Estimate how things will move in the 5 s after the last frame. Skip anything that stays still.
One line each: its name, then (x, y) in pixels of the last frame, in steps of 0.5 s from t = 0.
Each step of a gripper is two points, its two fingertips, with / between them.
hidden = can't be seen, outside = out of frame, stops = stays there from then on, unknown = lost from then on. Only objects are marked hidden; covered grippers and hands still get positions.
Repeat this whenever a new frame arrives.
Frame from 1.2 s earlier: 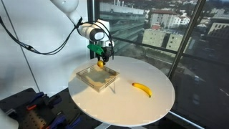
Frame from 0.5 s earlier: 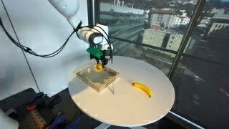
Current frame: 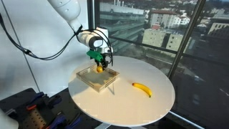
small orange fruit: (100, 69) (101, 72) (102, 76) (102, 78) (99, 73) (96, 69) stops
gripper: (103, 70)/(98, 67) (105, 73)/(100, 70) (106, 74)/(101, 71) (106, 74)/(100, 71) (107, 74)/(100, 70) (107, 74)/(99, 70) (106, 72)/(99, 68) (105, 70)/(98, 66) (102, 68)/(95, 64) (99, 66)/(92, 62) (97, 64)/(89, 60)

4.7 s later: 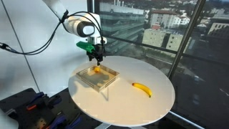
gripper: (98, 65)/(91, 61) (95, 63)/(88, 59) (94, 62)/(86, 58) stops

